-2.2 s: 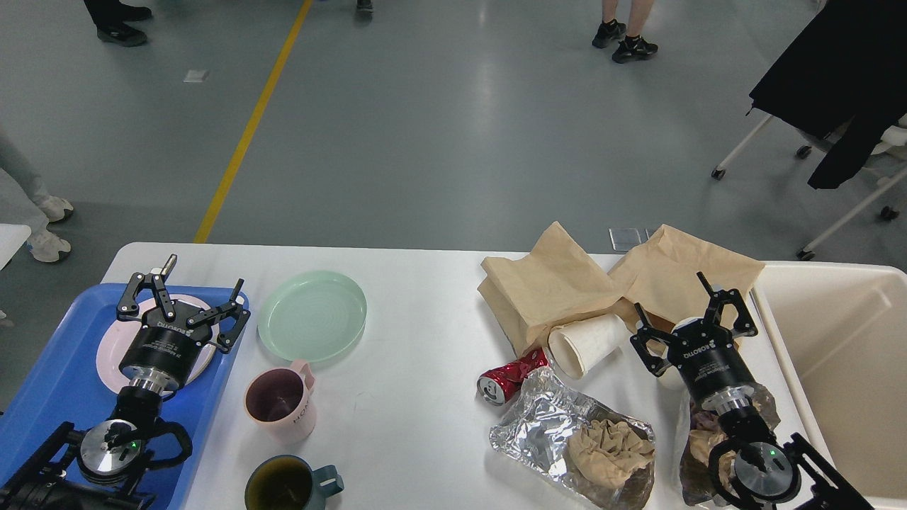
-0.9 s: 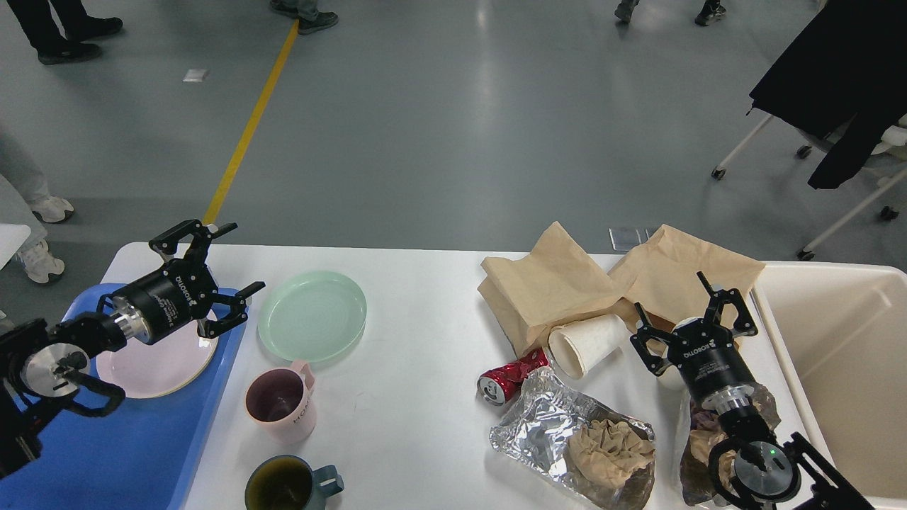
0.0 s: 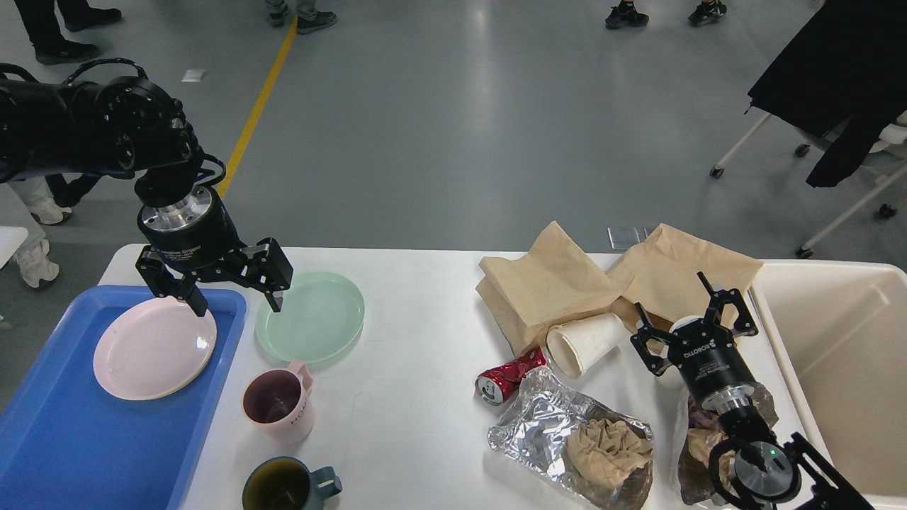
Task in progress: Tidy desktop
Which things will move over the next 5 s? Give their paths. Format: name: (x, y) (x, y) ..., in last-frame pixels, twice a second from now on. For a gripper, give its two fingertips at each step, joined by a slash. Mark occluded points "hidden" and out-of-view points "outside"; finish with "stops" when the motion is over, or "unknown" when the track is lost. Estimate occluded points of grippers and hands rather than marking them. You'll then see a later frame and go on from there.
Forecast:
dark teal mug: (288, 490) (288, 490) (288, 490) (288, 490) (288, 490) (288, 490) (285, 488) (280, 484) (266, 459) (238, 404) (157, 373)
robot's left gripper: (273, 300)/(206, 303) (288, 326)/(213, 326) (283, 356)/(206, 355) (281, 451)/(212, 453) (292, 485)/(228, 482) (271, 476)/(213, 471) (258, 490)/(238, 488) (248, 490)/(248, 490) (238, 468)/(238, 468) (200, 390)/(200, 390) (132, 380)/(131, 380)

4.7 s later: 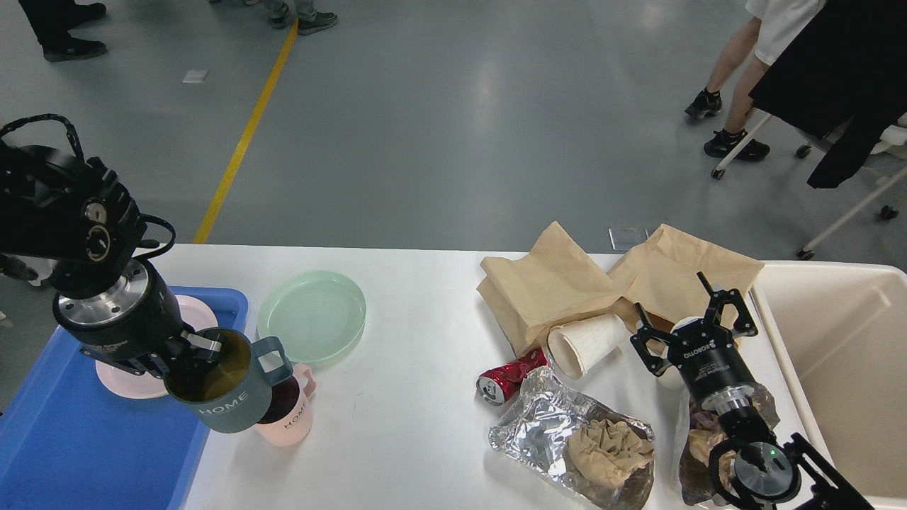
dark teal mug: (227, 381) (115, 375) (45, 415) (11, 442) (24, 447) (32, 450) stops
robot's left gripper: (184, 379)/(184, 379) (82, 379)/(81, 379) (4, 419)/(2, 419) outside outside (19, 432)/outside (9, 414)/outside (169, 291)/(92, 302) (296, 294)/(215, 289) (294, 337)/(220, 344) (262, 376)/(198, 392)

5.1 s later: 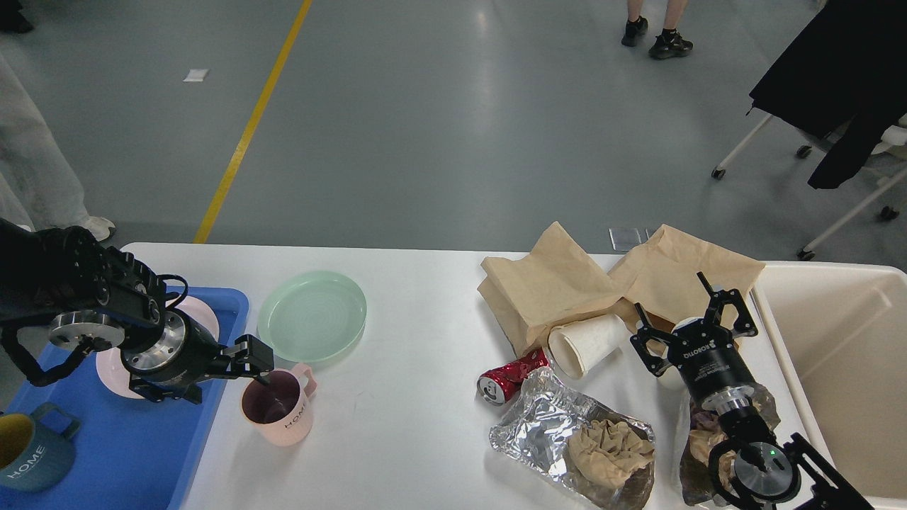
pink mug: (279, 407) (279, 407) (279, 407) (270, 410) (274, 403) (254, 383) (198, 344) (106, 394) (97, 444) (110, 444) (123, 451)
robot's left gripper: (262, 378)/(200, 394) (276, 398)/(219, 415) (272, 409)/(234, 418) (243, 420)/(243, 420) (249, 414)/(249, 414) (226, 393)/(226, 393) (175, 352)/(175, 352) (57, 401)/(57, 401) (64, 455)/(64, 455) (85, 444)/(81, 445) (117, 449)/(64, 463)

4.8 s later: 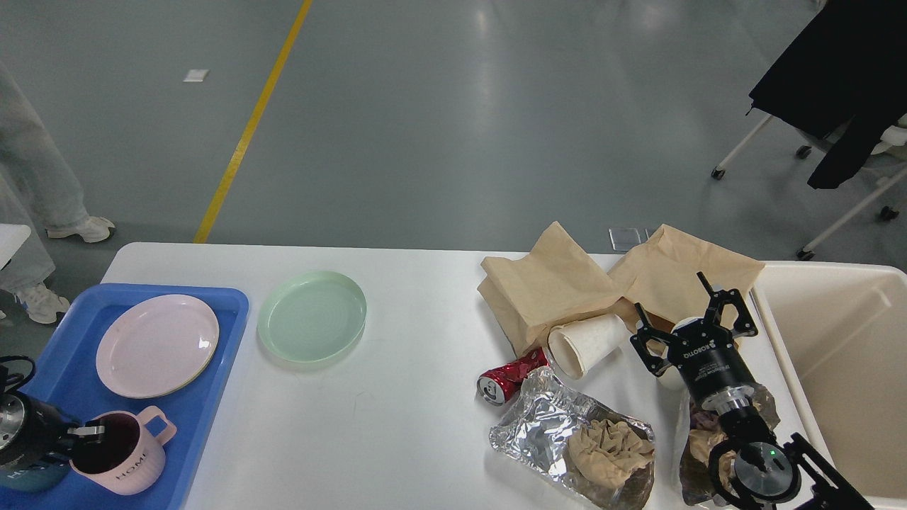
robot's left gripper: (98, 456)/(80, 460) (124, 450)/(60, 471) (107, 452)/(35, 474) (68, 402)/outside (139, 288)/(49, 301) (272, 293)/(186, 296) (292, 307)/(222, 317) (288, 318)/(242, 354) (274, 344)/(240, 385) (292, 332)/(271, 364) (288, 346)/(275, 366)

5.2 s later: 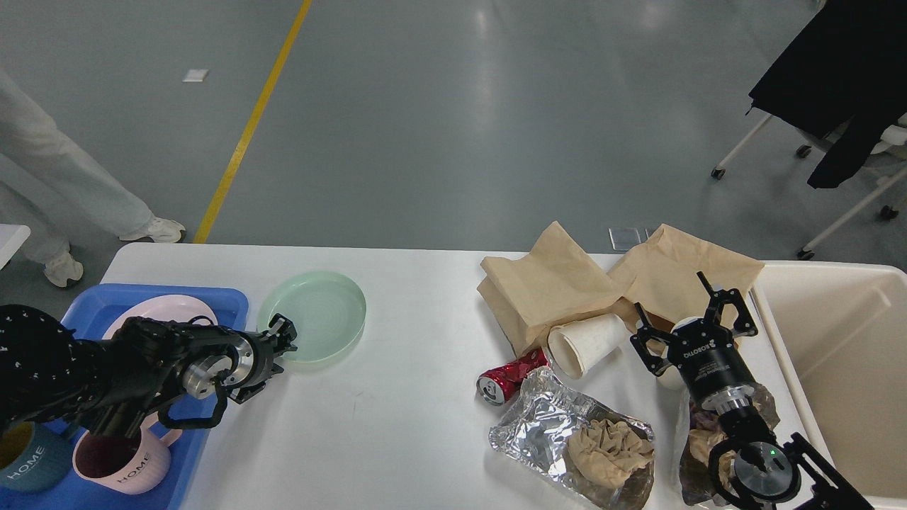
light green plate: (312, 317) (310, 322) (312, 312) (316, 298) (292, 274) (197, 293) (149, 327) (149, 337) (159, 346) stops
robot's left gripper: (288, 349)/(277, 367) (283, 362)/(279, 368) (291, 367)/(291, 367) (297, 363)/(297, 363) (245, 308)/(245, 308) (127, 331)/(127, 331) (74, 368)/(74, 368) (106, 365)/(90, 380) (102, 337)/(54, 382) (152, 223)/(155, 279) (205, 181)/(257, 218)

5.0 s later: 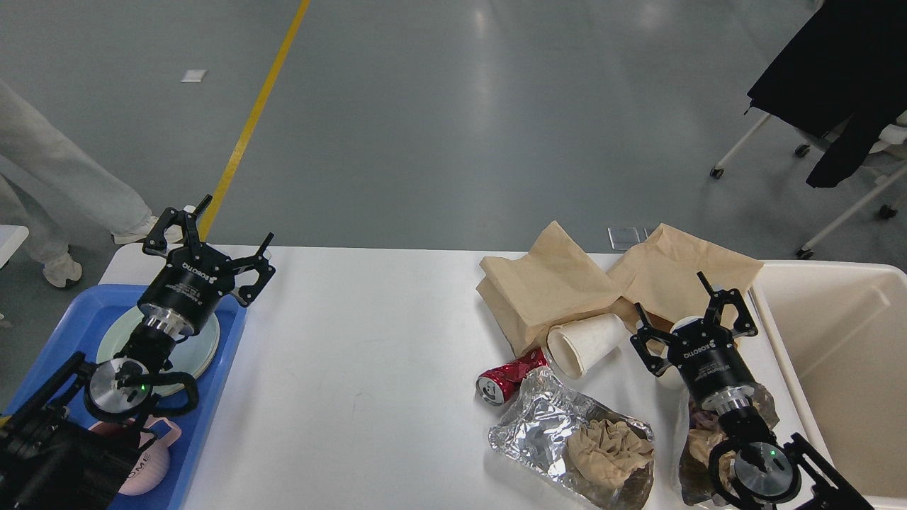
robot's left gripper: (207, 182)/(259, 219) (197, 219)/(256, 248) (181, 195)/(245, 221) (195, 240)/(253, 264) stops
robot's right gripper: (691, 269)/(636, 298) (691, 270)/(636, 298) (691, 270)/(636, 298) (691, 269)/(636, 298) (691, 270)/(636, 298) (691, 270)/(636, 298) (691, 270)/(636, 298) (739, 253)/(679, 280) (737, 253)/(684, 288) (721, 261)/(671, 298) (723, 253)/(672, 290)

